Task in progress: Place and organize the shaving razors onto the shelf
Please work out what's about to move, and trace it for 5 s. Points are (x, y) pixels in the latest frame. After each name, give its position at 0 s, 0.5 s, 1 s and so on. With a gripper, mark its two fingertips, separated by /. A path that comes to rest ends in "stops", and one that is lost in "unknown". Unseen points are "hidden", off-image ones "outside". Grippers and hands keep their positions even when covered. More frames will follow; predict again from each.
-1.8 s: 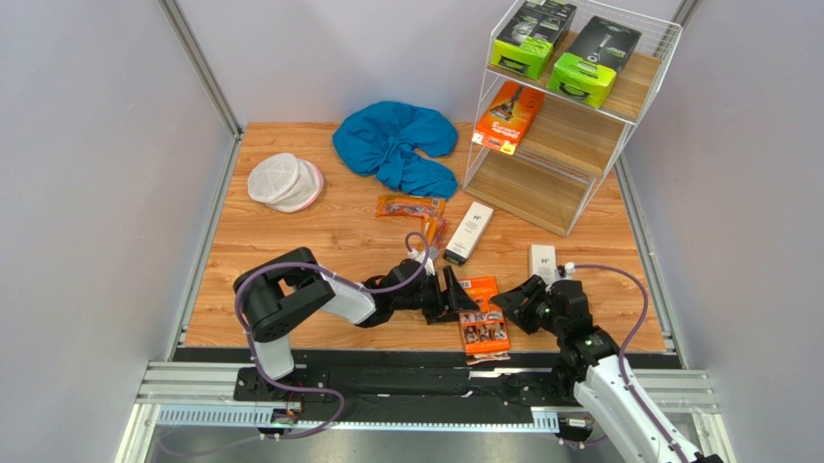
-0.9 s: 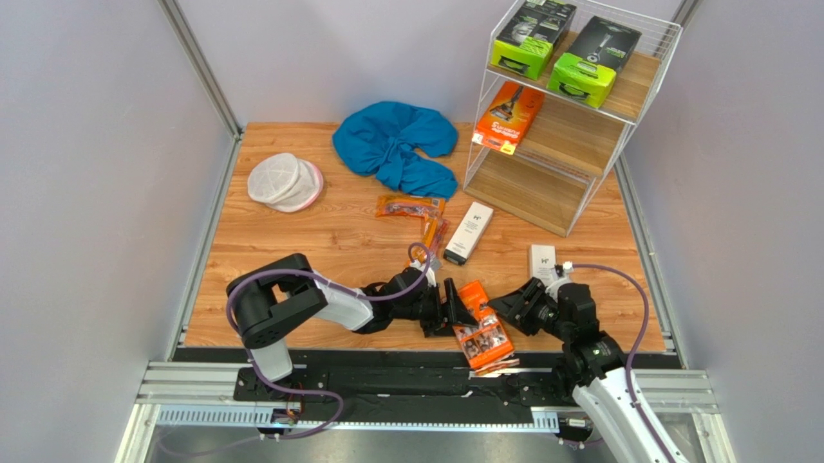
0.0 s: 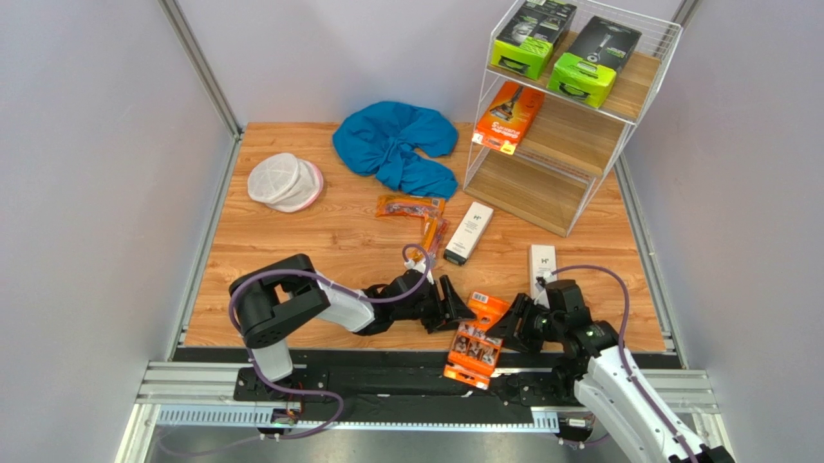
orange razor box: (476, 338) (476, 318) (479, 318) (485, 314) (490, 309) (503, 322) (506, 325) (506, 325) (500, 320) stops
robot's left gripper: (461, 325)/(476, 317) (463, 308)/(478, 301) (469, 304)/(478, 299) (475, 300)/(479, 299) (475, 301)/(479, 300) (486, 349)/(499, 349) (474, 341)/(489, 339) (474, 341)/(490, 337) (463, 307)/(478, 298) (456, 286)/(471, 279) (466, 322)/(483, 317)
robot's right gripper: (486, 334)/(499, 343) (491, 321)/(495, 323) (490, 326)/(496, 332) (494, 322)/(500, 328) (500, 314)/(505, 318) (499, 296)/(499, 296) (503, 295)/(504, 295) (516, 313)/(516, 313) (511, 311)/(511, 311) (520, 305)/(520, 305) (524, 312)/(524, 312)

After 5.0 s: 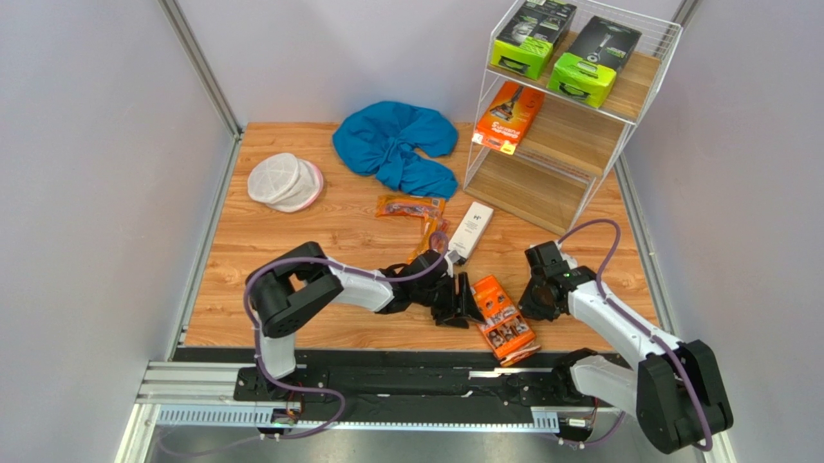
orange razor box: (501, 319) (483, 327) (473, 340) (469, 348) (467, 350) (466, 347) (452, 318) (433, 280) (443, 270) (447, 263) (448, 261)
robot's left gripper: (467, 324)/(484, 318) (462, 316)/(479, 310) (452, 338)/(471, 336) (428, 348)/(449, 345) (443, 357)/(462, 353) (457, 353)/(459, 352) (445, 319)/(445, 319) (427, 288)/(427, 288) (439, 278)/(439, 278) (444, 271)/(444, 271) (443, 270)/(443, 270)
robot's right gripper: (523, 312)/(523, 312) (502, 327)/(502, 327) (495, 339)/(495, 339) (487, 335)/(487, 335) (486, 335)/(486, 335) (486, 336)/(486, 336) (477, 313)/(492, 320) (471, 300)/(484, 307) (468, 295)/(475, 301) (473, 287)/(479, 293) (474, 286)/(480, 292)

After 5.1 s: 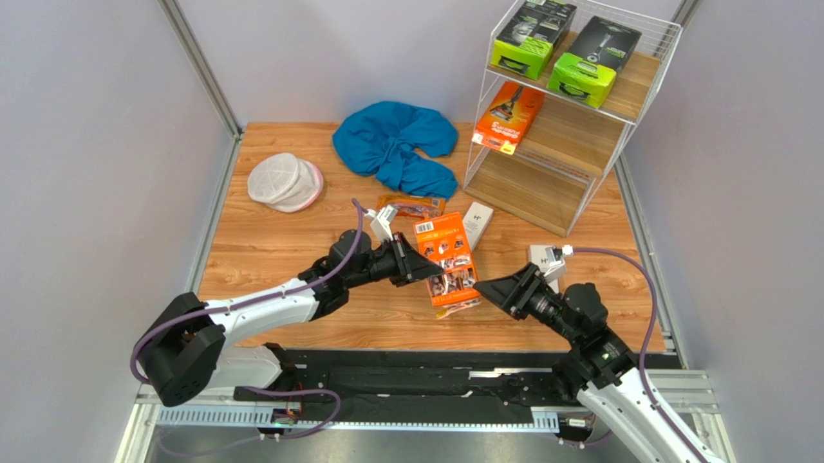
orange razor box: (448, 261) (449, 261) (453, 260) (458, 261) (472, 232) (506, 173) (537, 145) (555, 134) (554, 135) (552, 144) (553, 144)
robot's left gripper: (443, 270)/(443, 270) (443, 270)/(443, 270) (451, 269)/(451, 269) (431, 271)/(450, 266) (382, 275)/(410, 273) (375, 290)/(403, 288) (372, 294)/(400, 292) (371, 299)/(399, 298) (371, 306)/(397, 305) stops
robot's right gripper: (474, 286)/(480, 292) (475, 290)/(483, 296) (473, 291)/(476, 294) (474, 292)/(476, 294) (481, 262)/(484, 265) (526, 186)/(529, 191) (545, 168)/(547, 174) (559, 152)/(561, 159) (558, 147)/(562, 163) (557, 152)/(565, 173) (554, 168)/(561, 186)

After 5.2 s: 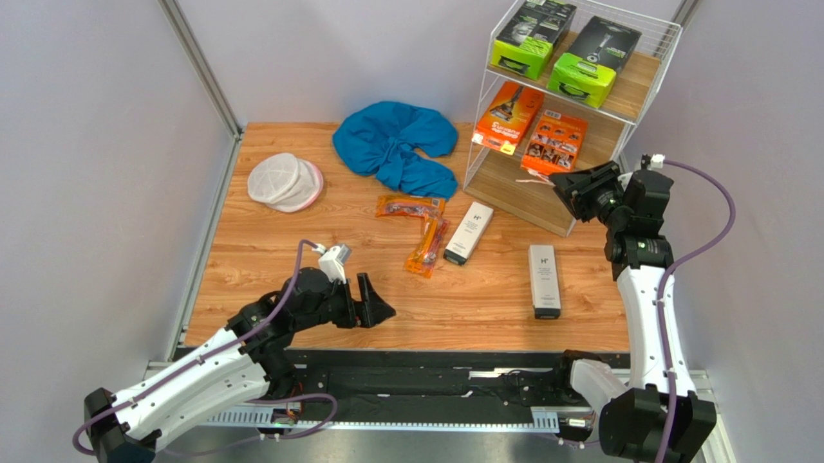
slim orange razor packet: (426, 246) (426, 246) (426, 246) (426, 246) (426, 246) (425, 244) (422, 242) (425, 235) (431, 230) (433, 237) (439, 241)
robot's left gripper: (370, 311)/(394, 311) (370, 313)/(394, 313) (369, 313)/(394, 313) (383, 291)/(413, 293) (389, 262)/(420, 263) (412, 245)/(438, 246) (427, 236)/(427, 236) (435, 238)/(435, 238) (435, 233)/(435, 233) (437, 241)/(437, 241) (415, 250)/(430, 250)
robot's right gripper: (553, 175)/(557, 184) (548, 170)/(549, 173) (546, 166)/(547, 170) (528, 234)/(539, 250) (520, 256)/(533, 273) (514, 265)/(525, 282) (490, 273)/(501, 285) (443, 279)/(455, 287) (428, 259)/(436, 264) (424, 260)/(426, 262) (431, 266)/(431, 266)

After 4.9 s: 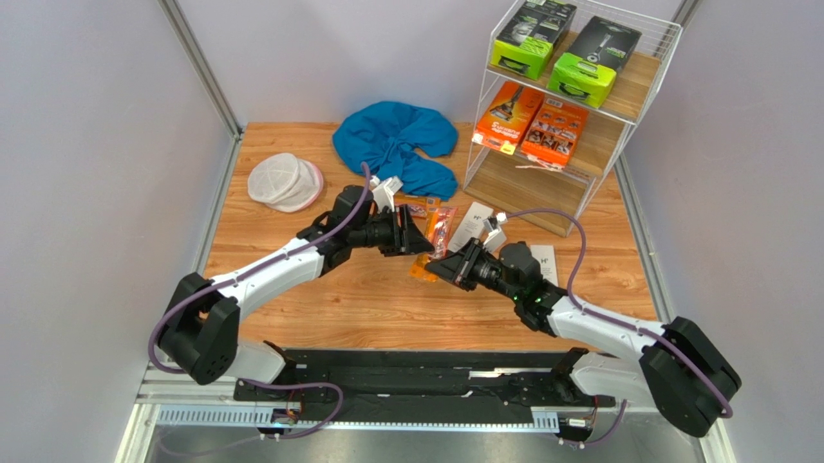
slim orange razor packet: (434, 243) (453, 235) (463, 216) (469, 201) (474, 187) (473, 185) (472, 185) (468, 196) (466, 223) (472, 254) (474, 260)
robot's left gripper: (424, 250)/(434, 249) (374, 248)/(400, 249) (365, 255)/(392, 257) (361, 260)/(388, 263) (358, 268)/(385, 271) (359, 272)/(385, 274) (360, 276)/(386, 278) (361, 275)/(386, 278) (367, 271)/(392, 273) (413, 261)/(426, 258) (444, 274)/(446, 261)
robot's right gripper: (427, 265)/(428, 265) (448, 259)/(448, 260) (454, 228)/(455, 229) (456, 214)/(457, 215) (467, 202)/(467, 203) (466, 198)/(466, 199) (464, 190)/(466, 199) (457, 205)/(457, 205) (446, 219)/(446, 219) (462, 263)/(462, 263) (460, 274)/(460, 274)

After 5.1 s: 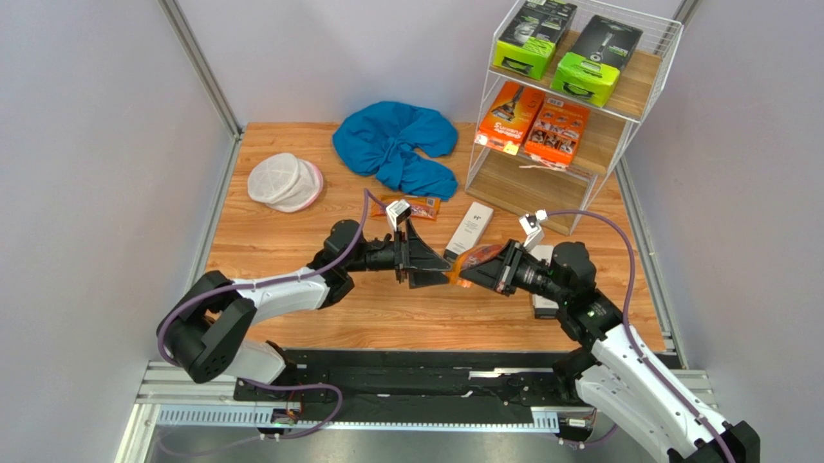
slim orange razor packet: (475, 261) (476, 258) (474, 262) (474, 266) (487, 258) (501, 251) (520, 240) (536, 233) (547, 223) (556, 216) (558, 219)
robot's left gripper: (447, 278)/(450, 266) (440, 278)/(447, 265) (458, 276)/(461, 260) (470, 264)/(470, 264) (478, 259)/(478, 259) (502, 241)/(502, 241) (515, 245)/(515, 245) (534, 235)/(534, 235) (550, 220)/(550, 220) (556, 215)/(556, 215) (551, 221)/(560, 214)
robot's right gripper: (461, 272)/(461, 272) (462, 268)/(462, 268) (461, 268)/(461, 268) (460, 274)/(460, 274) (466, 278)/(474, 280) (509, 293)/(522, 300) (564, 290)/(578, 303) (567, 294)/(585, 309) (580, 298)/(598, 313) (587, 300)/(604, 316) (589, 301)/(605, 317)

